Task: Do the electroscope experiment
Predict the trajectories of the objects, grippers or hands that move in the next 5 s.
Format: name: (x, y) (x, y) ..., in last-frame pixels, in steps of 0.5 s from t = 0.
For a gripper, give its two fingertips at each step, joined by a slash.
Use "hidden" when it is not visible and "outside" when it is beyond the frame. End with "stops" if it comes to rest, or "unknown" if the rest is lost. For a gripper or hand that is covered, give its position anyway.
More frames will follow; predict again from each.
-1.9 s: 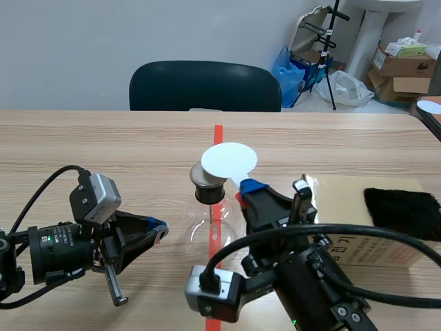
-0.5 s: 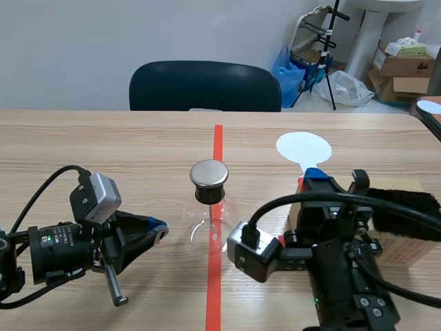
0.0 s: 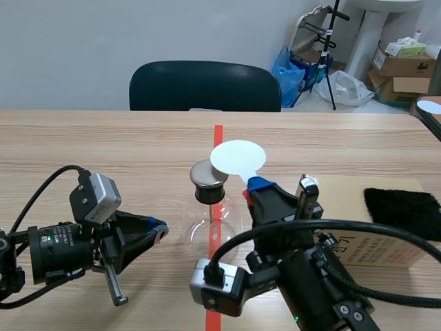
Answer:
white paddle with red-taped handle: (243, 167) (217, 175) (217, 175) (217, 176) (255, 169) (293, 162) (316, 157) stops
robot's right gripper: (254, 192)/(254, 191) (232, 201)/(232, 200) (232, 201)/(232, 200) (232, 201)/(232, 200) (257, 191)/(257, 190) (307, 182)/(308, 181) (319, 182)/(319, 181) stops

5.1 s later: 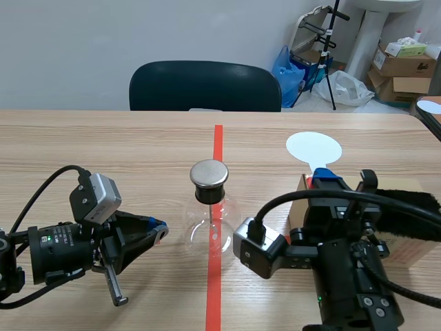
white paddle with red-taped handle: (316, 157) (316, 157) (316, 154) (315, 151) (318, 153) (334, 173) (350, 193) (357, 207) (351, 211) (351, 217) (348, 219)
robot's left gripper: (168, 230)/(168, 230) (168, 230)/(168, 230) (168, 230)/(168, 230) (168, 230)/(168, 230) (168, 230)/(168, 230) (155, 249)/(155, 249) (74, 277)/(74, 277) (51, 230)/outside stops
robot's right gripper: (318, 182)/(319, 181) (318, 182)/(319, 181) (318, 182)/(319, 181) (318, 182)/(319, 181) (322, 169)/(323, 168) (356, 197)/(356, 196) (377, 232)/(378, 232) (366, 228)/(367, 228) (355, 236)/(355, 235) (356, 245)/(357, 244) (354, 245)/(355, 243)

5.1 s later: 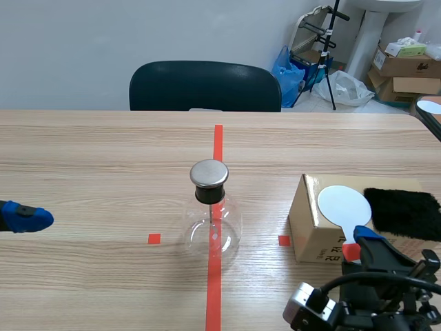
robot's right gripper: (349, 252)/(359, 236) (341, 265)/(375, 218) (341, 265)/(375, 218) (342, 265)/(376, 218) (342, 265)/(376, 218) (342, 265)/(376, 218) (342, 265)/(376, 218) (341, 265)/(375, 218) (341, 265)/(375, 218) (342, 265)/(376, 218) (350, 273)/(388, 225)

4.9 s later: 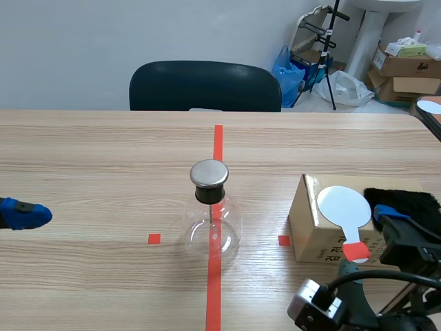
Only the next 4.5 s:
robot's left gripper: (49, 225)/outside (49, 223)/outside (49, 213)/outside (45, 154)/(101, 223) (33, 139)/(99, 196) stops
robot's right gripper: (346, 267)/(381, 220) (374, 316)/(434, 254) (348, 230)/(433, 153) (300, 206)/(371, 133) (293, 207)/(365, 138) (295, 212)/(366, 143) (297, 216)/(366, 148) (295, 210)/(366, 141) stops

